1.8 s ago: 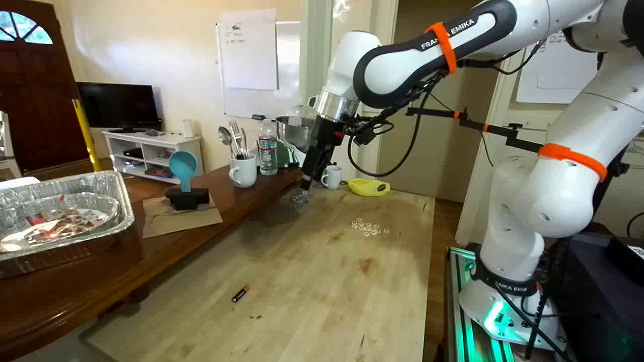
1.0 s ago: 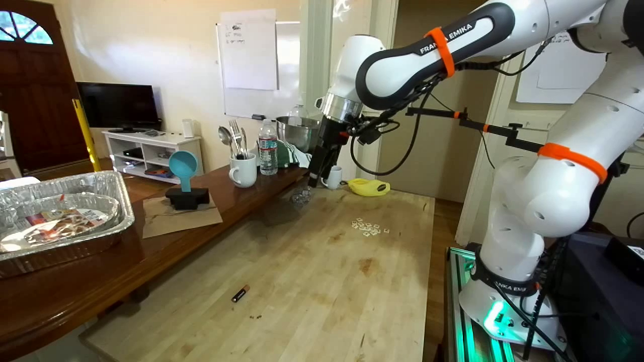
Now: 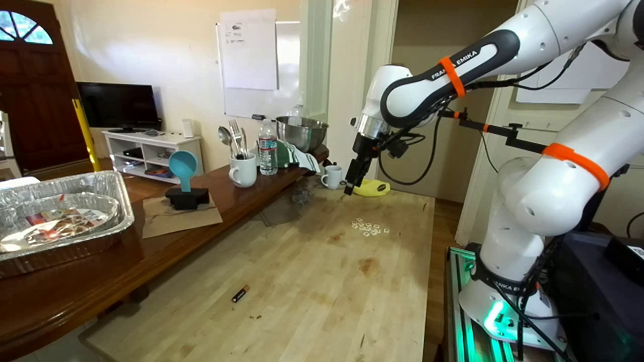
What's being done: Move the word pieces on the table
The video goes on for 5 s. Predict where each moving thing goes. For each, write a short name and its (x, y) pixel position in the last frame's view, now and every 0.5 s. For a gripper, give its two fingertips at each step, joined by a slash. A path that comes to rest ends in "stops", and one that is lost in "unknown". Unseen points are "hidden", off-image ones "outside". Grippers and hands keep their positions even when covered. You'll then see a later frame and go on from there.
gripper: (356, 186)/(348, 194) (373, 199)/(364, 208) (379, 203)/(368, 213) (378, 205)/(368, 215) (373, 210)/(364, 221) (369, 219)/(366, 225) (366, 229)/(366, 230) (365, 232)/(365, 232) (365, 233)/(365, 234) (361, 234)/(361, 234) (357, 237)/(357, 237)

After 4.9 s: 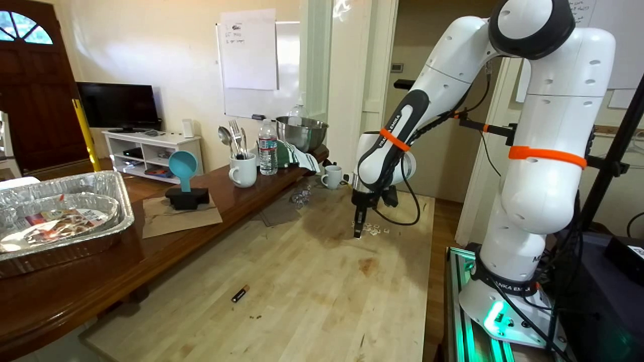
gripper: (357, 237)/(357, 237) (353, 239)/(353, 239) (351, 241)/(351, 241) (350, 241)/(350, 241) (349, 241)/(349, 242) (345, 237)/(345, 237) (351, 229)/(351, 229) (358, 225)/(358, 226) stops

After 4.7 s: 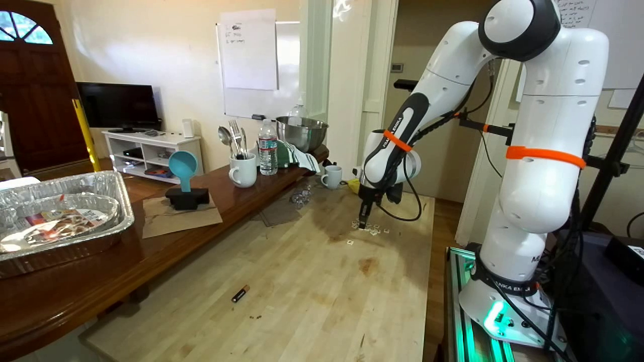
white letter tile: (362, 229) (360, 231) (358, 232) (356, 233) (354, 235) (353, 238) stops
gripper: (362, 227)/(362, 228) (361, 228)/(361, 228) (358, 230)/(358, 230) (356, 231)/(356, 231) (355, 232)/(355, 232) (354, 235)/(354, 235) stops

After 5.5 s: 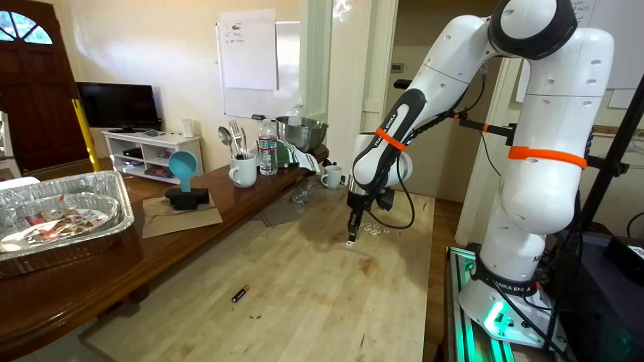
gripper: (352, 240)/(352, 240) (351, 238)/(351, 238) (349, 230)/(349, 230) (359, 222)/(359, 222) (368, 219)/(368, 219) (372, 221)/(372, 221) (373, 224)/(373, 224) stops

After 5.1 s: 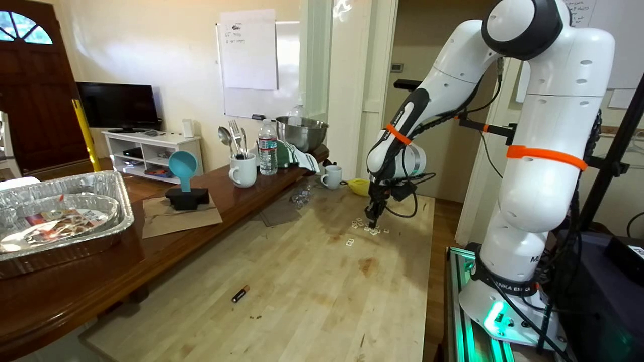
white letter tile: (368, 225) (368, 225) (368, 225) (368, 225) (367, 226) (366, 226) (363, 227) (358, 229) (356, 231) (354, 234) (352, 236)
gripper: (372, 227)/(372, 227) (370, 224)/(370, 224) (371, 225)/(371, 225) (369, 224)/(369, 224) (368, 225)/(368, 225) (367, 225)/(367, 225) (364, 226)/(363, 226) (359, 228)/(359, 228) (357, 230)/(357, 230) (355, 233)/(354, 233) (353, 235)/(353, 235)

